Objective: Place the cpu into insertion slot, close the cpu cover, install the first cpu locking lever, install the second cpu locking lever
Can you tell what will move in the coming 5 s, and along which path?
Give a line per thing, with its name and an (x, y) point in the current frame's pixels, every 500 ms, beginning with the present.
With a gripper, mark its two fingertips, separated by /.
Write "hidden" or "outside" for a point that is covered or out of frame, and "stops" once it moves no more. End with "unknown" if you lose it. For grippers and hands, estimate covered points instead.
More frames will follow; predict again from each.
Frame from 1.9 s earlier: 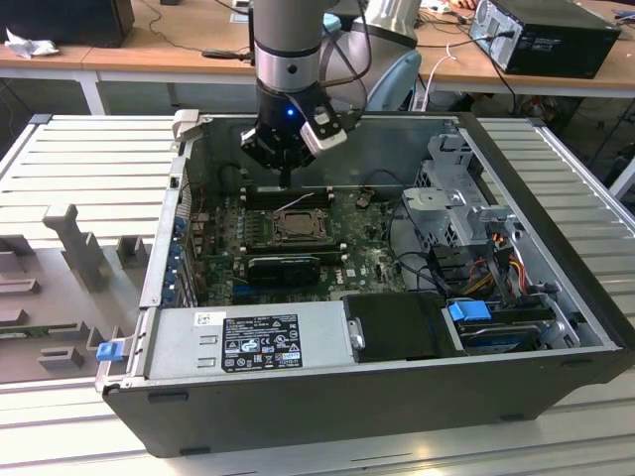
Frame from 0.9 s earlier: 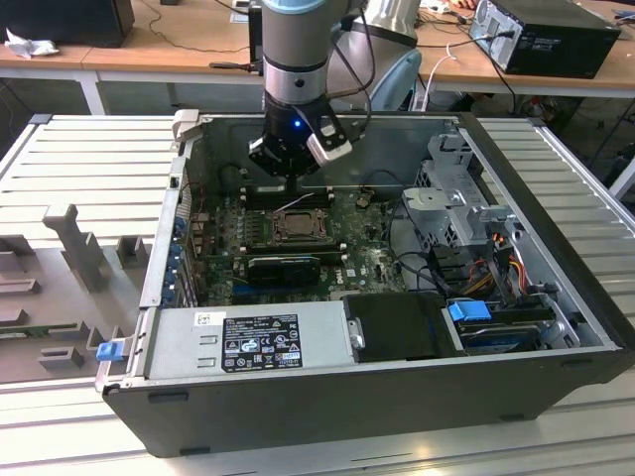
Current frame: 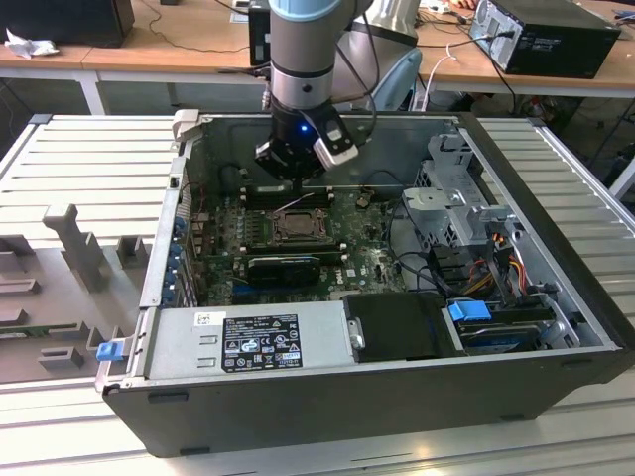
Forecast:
gripper: (296, 196)/(296, 196) (299, 199)/(298, 199) (301, 198)/(301, 198) (305, 199)/(305, 199) (306, 202)/(306, 202) (306, 205)/(306, 205) (306, 206)/(306, 206) (306, 208)/(306, 208) (307, 210)/(306, 210) (307, 208)/(306, 209) (307, 199)/(307, 199)

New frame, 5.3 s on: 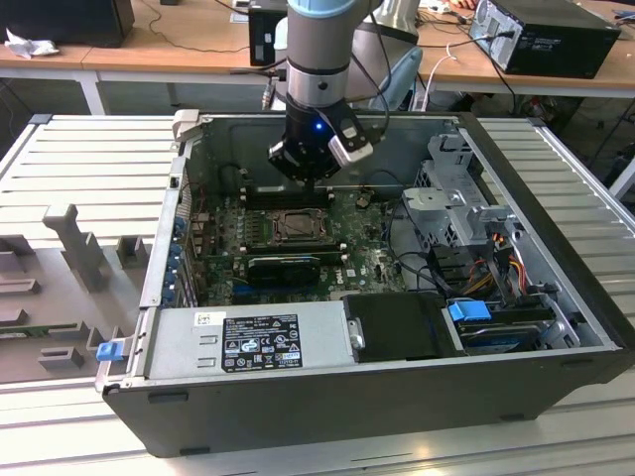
gripper: (308, 197)/(307, 197) (308, 199)/(308, 199) (308, 201)/(308, 201) (309, 204)/(308, 204) (309, 198)/(309, 198) (310, 195)/(310, 195) (313, 216)/(313, 216) (312, 218)/(312, 218) (313, 227)/(312, 227) (303, 231)/(302, 231) (292, 235)/(292, 235)

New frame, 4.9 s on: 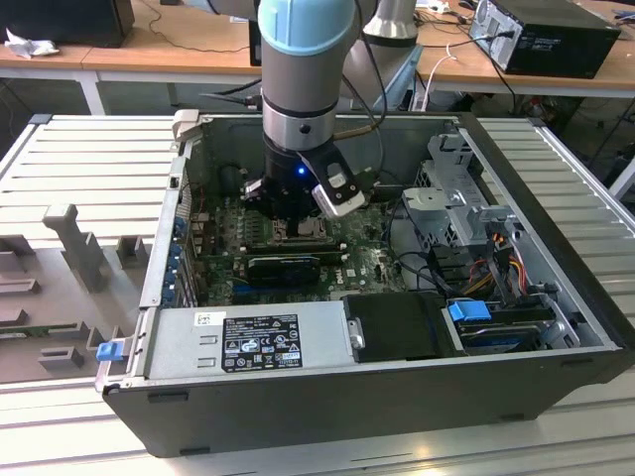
gripper: (292, 234)/(292, 234) (292, 235)/(291, 235) (287, 238)/(286, 238) (285, 242)/(285, 242) (280, 243)/(280, 243) (278, 244)/(278, 244) (276, 244)/(275, 244) stops

